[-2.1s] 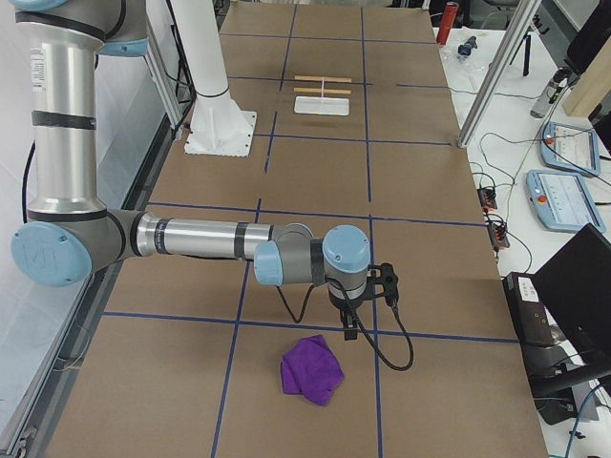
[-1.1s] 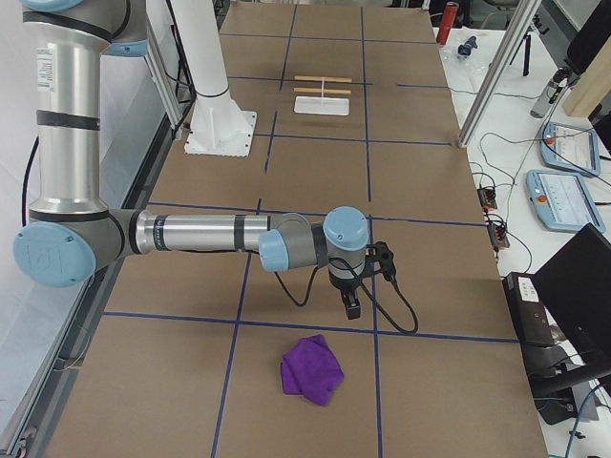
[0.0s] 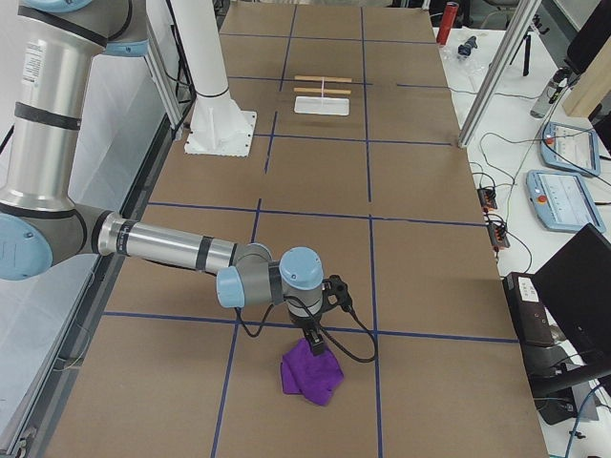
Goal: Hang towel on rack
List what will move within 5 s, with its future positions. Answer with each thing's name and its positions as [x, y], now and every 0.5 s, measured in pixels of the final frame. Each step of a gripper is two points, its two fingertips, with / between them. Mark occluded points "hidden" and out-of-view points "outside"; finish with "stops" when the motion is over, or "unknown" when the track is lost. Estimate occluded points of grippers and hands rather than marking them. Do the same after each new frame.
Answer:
purple towel: [311, 369] [311, 369] [312, 369] [325, 340] [339, 310] [351, 259] [363, 201] [361, 163] [355, 131] [353, 116] [349, 110]
right gripper (near arm): [319, 355]/[316, 349] [309, 361]/[312, 355] [299, 367]/[308, 361] [322, 332]/[329, 328] [344, 298]/[351, 295] [357, 245]/[363, 243] [368, 187]/[373, 185] [364, 150]/[368, 148] [355, 119]/[359, 117] [351, 103]/[355, 101] [347, 96]/[351, 94]
left gripper (far arm): outside outside outside outside outside outside [355, 46]/[366, 46] [353, 55]/[364, 55] [350, 66]/[361, 66] [348, 72]/[361, 72] [346, 75]/[358, 75]

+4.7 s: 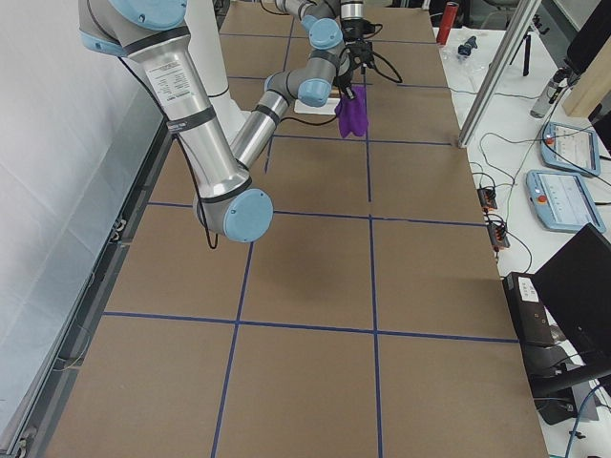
purple towel: [352, 113] [348, 109] [343, 105] [339, 102] [338, 101] [338, 106] [334, 105] [335, 102] [336, 99] [338, 96] [339, 94]
right gripper (near arm): [350, 98]/[354, 96] [346, 95]/[349, 93] [341, 92]/[345, 90] [337, 89]/[341, 87] [337, 91]/[341, 89] [341, 111]/[343, 106] [355, 142]/[358, 138] [366, 183]/[371, 180] [376, 227]/[384, 224] [386, 272]/[396, 269] [383, 300]/[393, 297]
left gripper (far arm): [347, 73]/[361, 73] [346, 75]/[357, 75] [344, 78]/[353, 78] [343, 79]/[350, 79] [344, 78]/[348, 78] [339, 73]/[343, 73] [339, 65]/[343, 65] [340, 60]/[343, 59] [342, 57]/[343, 54] [344, 54]/[343, 49] outside

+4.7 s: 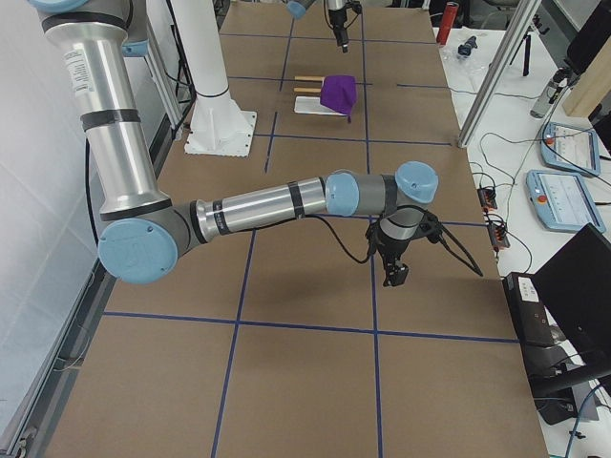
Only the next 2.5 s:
right gripper (near arm): [390, 286]/[400, 283] [380, 307]/[389, 304] [370, 328]/[378, 326] [368, 334]/[376, 331] stops

